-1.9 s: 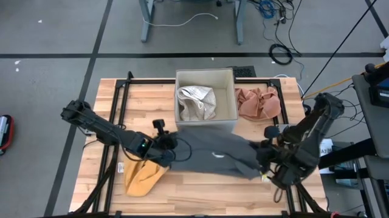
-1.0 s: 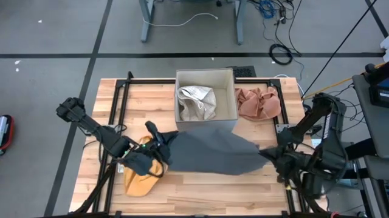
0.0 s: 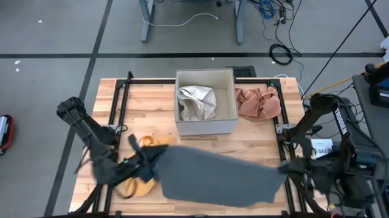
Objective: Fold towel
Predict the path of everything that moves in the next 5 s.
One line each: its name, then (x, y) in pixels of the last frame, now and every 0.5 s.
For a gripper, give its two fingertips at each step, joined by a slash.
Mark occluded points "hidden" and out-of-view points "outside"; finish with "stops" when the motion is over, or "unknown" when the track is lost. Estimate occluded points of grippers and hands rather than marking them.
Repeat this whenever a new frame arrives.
gray towel: (218, 177) (212, 161) (208, 151) (207, 150) (208, 153) stops
robot's left gripper: (169, 146)/(169, 146) (179, 125)/(179, 125) (181, 117)/(181, 117) (180, 112)/(181, 115) (173, 103)/(176, 108) (196, 146)/(196, 153) (197, 159)/(195, 166) (188, 168)/(186, 175) (183, 174)/(182, 180) (182, 166)/(181, 172) (182, 166)/(181, 172)
robot's right gripper: (277, 168)/(277, 168) (262, 155)/(262, 155) (259, 154)/(260, 146) (252, 177)/(251, 170) (246, 182)/(245, 176) (245, 182)/(244, 176) (246, 175)/(246, 171) stops

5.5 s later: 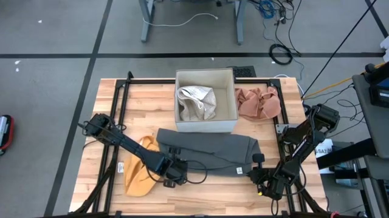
gray towel: (208, 153) (208, 154) (207, 156) (208, 157) (209, 160) (211, 162) (212, 162) stops
robot's left gripper: (179, 166)/(179, 168) (176, 167)/(176, 167) (173, 170)/(173, 170) (174, 173)/(174, 173) (173, 177)/(173, 179) (185, 176)/(183, 182) (201, 171)/(199, 177) (201, 172)/(199, 177) (202, 172)/(200, 177) (208, 172)/(206, 178) (210, 175)/(208, 180)
robot's right gripper: (247, 175)/(247, 175) (248, 175)/(248, 175) (250, 177)/(250, 177) (252, 180)/(252, 180) (254, 186)/(254, 186) (258, 194)/(257, 188) (257, 181)/(256, 178) (259, 177)/(259, 173) (258, 180)/(258, 176) (259, 176)/(259, 176) (257, 179)/(257, 179)

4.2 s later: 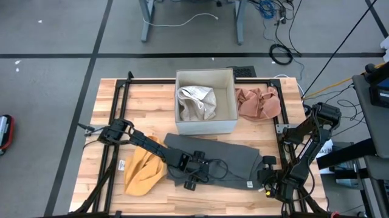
gray towel: (213, 162) (214, 163) (214, 165) (215, 166) (214, 167) (214, 170) (214, 170) (214, 169) stops
robot's left gripper: (203, 171)/(201, 177) (209, 173)/(207, 179) (204, 173)/(202, 178) (205, 173)/(202, 178) (205, 172)/(203, 177) (205, 171)/(203, 176) (206, 166)/(205, 171) (198, 161)/(196, 166) (193, 178)/(190, 184) (186, 181)/(184, 189) (182, 178)/(182, 190)
robot's right gripper: (259, 177)/(259, 176) (257, 176)/(257, 176) (263, 177)/(263, 177) (258, 190)/(258, 190) (253, 194)/(253, 194) (254, 201)/(254, 201) (253, 199)/(253, 199) (261, 190)/(261, 190) stops

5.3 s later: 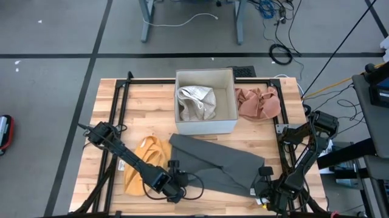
robot's left gripper: (182, 177)/(182, 183) (177, 167)/(177, 167) (174, 170)/(174, 170) (173, 176)/(172, 179) (174, 175)/(172, 181) (174, 174)/(172, 180) (174, 175)/(173, 179) (174, 175)/(173, 177) (174, 175)/(173, 177) (172, 174)/(172, 175) (172, 178)/(172, 178)
robot's right gripper: (260, 188)/(260, 188) (260, 188)/(260, 188) (259, 188)/(259, 188) (260, 189)/(260, 189) (262, 191)/(261, 186) (263, 193)/(262, 188) (262, 188)/(262, 187) (264, 188)/(263, 186) (263, 187)/(263, 187) (263, 187)/(263, 187) (263, 195)/(263, 195)

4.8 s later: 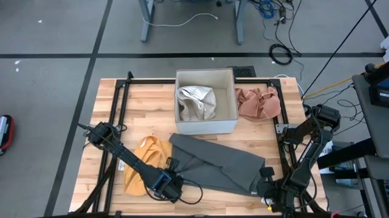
gray towel: (215, 166) (216, 168) (217, 169) (217, 170) (217, 170) (217, 170) (216, 170) (216, 170) (217, 171) (218, 173) (223, 182)
robot's left gripper: (173, 176)/(172, 177) (173, 179)/(173, 179) (174, 177)/(174, 177) (174, 177)/(174, 177) (174, 177)/(174, 178) (175, 178)/(173, 183) (175, 181)/(173, 188) (175, 180)/(172, 187) (176, 177)/(176, 178) (183, 174)/(183, 175) (180, 162)/(180, 163)
robot's right gripper: (262, 193)/(262, 193) (262, 200)/(262, 200) (260, 207)/(258, 203) (259, 206)/(256, 197) (259, 199)/(258, 197) (259, 198)/(259, 198) (259, 198)/(259, 198) (259, 198)/(259, 198) (259, 198)/(259, 198) (259, 197)/(259, 197) (282, 193)/(282, 193)

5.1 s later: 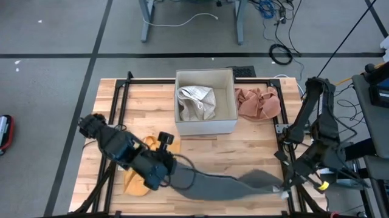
gray towel: (224, 184) (222, 165) (224, 135) (226, 156) (226, 166) (225, 171) (224, 166) (224, 166) (224, 170) (223, 177) (221, 183)
robot's left gripper: (176, 162)/(175, 162) (183, 132)/(183, 133) (183, 111)/(184, 111) (181, 144)/(181, 145) (179, 173)/(179, 173) (176, 176)/(175, 177) (181, 150)/(180, 151) (184, 131)/(184, 132) (177, 163)/(177, 164) (178, 181)/(176, 186) (184, 179)/(181, 187)
robot's right gripper: (283, 190)/(283, 190) (271, 166)/(271, 166) (271, 143)/(271, 143) (276, 163)/(276, 163) (270, 192)/(270, 192) (268, 204)/(267, 204) (266, 192)/(266, 192) (271, 166)/(271, 166) (275, 181)/(275, 180) (276, 200)/(271, 194) (270, 192)/(265, 184)

